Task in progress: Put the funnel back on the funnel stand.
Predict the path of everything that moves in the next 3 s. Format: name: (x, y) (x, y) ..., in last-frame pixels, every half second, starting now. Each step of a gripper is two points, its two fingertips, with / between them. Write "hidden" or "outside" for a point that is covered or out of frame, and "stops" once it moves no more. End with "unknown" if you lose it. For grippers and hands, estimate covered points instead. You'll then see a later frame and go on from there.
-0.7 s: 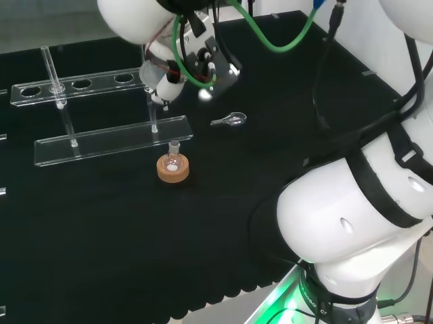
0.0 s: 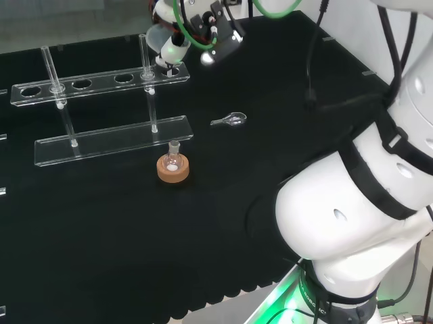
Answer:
translucent plastic funnel: (161, 45) (163, 34) (166, 30) (170, 40) (171, 49) (168, 65) (165, 66)
robot gripper: (162, 64)/(168, 56) (162, 53)/(168, 45) (164, 49)/(170, 40) (168, 58)/(175, 50) (168, 70)/(175, 60) (163, 72)/(173, 59) (158, 76)/(169, 54)

